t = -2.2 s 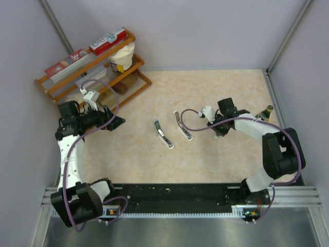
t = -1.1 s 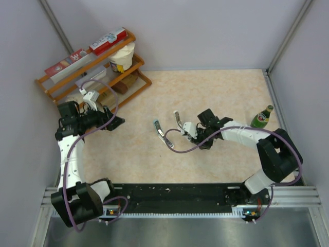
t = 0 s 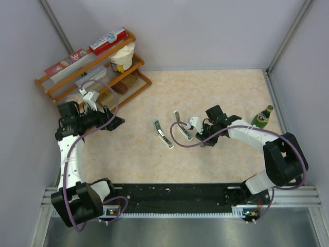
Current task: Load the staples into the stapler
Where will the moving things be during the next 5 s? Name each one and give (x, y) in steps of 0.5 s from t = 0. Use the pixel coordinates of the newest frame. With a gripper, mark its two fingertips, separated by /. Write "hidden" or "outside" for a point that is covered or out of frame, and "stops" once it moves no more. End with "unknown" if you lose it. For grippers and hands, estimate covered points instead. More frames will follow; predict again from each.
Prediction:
robot's right gripper: (205, 144)/(206, 140) (202, 135)/(203, 133) (188, 128)/(189, 126) (186, 130)/(188, 129) stops

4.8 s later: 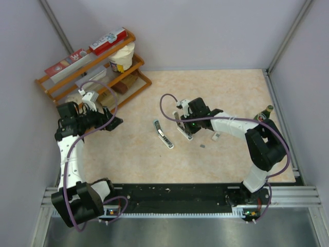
robot's left gripper: (110, 117)/(122, 120) (110, 117)/(122, 120) (109, 117)/(122, 120) (109, 117)/(121, 120) (109, 118)/(121, 121) (99, 121)/(115, 124) (99, 127)/(116, 132) (102, 128)/(118, 134) (105, 129)/(120, 137) stops
robot's right gripper: (186, 132)/(187, 131) (185, 133)/(187, 131) (185, 134)/(188, 131) (185, 131)/(190, 126) (195, 132)/(201, 124) (202, 132)/(214, 119) (203, 128)/(216, 115) (202, 134)/(211, 121) (198, 146)/(203, 133) (200, 149)/(204, 137) (198, 143)/(203, 132)

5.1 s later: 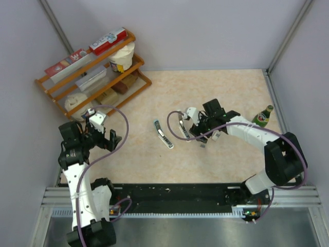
robot's right gripper: (197, 140)/(202, 129) (199, 145)/(203, 135) (200, 149)/(203, 140) (200, 149)/(203, 142) (199, 148)/(201, 142) (199, 147)/(200, 143) (199, 146)/(200, 143) (199, 149)/(200, 143) (201, 147)/(203, 143) stops

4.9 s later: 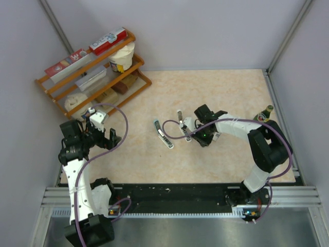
robot's right gripper: (202, 146)/(203, 144) (202, 148)/(203, 144) (201, 147)/(202, 145) (199, 148)/(200, 146) (199, 147)/(199, 146) (196, 140)/(197, 139) (174, 123)/(175, 122) (165, 131)/(166, 130) (168, 134)/(169, 133) (167, 134)/(168, 133) (165, 136)/(166, 136)

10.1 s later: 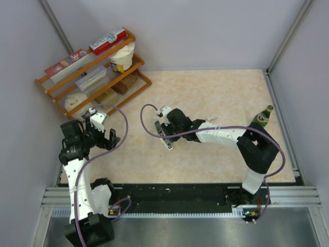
robot's left gripper: (104, 130)/(119, 138) (104, 130)/(119, 138) (104, 130)/(119, 138) (104, 130)/(119, 138) (104, 130)/(119, 138) (106, 129)/(121, 137) (131, 106)/(142, 123) (158, 101)/(167, 112) (162, 98)/(171, 108) (150, 92)/(161, 101) (152, 95)/(162, 104)
robot's right gripper: (167, 137)/(170, 135) (167, 137)/(170, 134) (166, 138)/(169, 135) (165, 133)/(169, 130) (168, 121)/(182, 109) (185, 109)/(200, 96) (191, 125)/(204, 111) (193, 130)/(204, 118) (191, 139)/(200, 126) (187, 142)/(196, 129) (186, 143)/(195, 129)

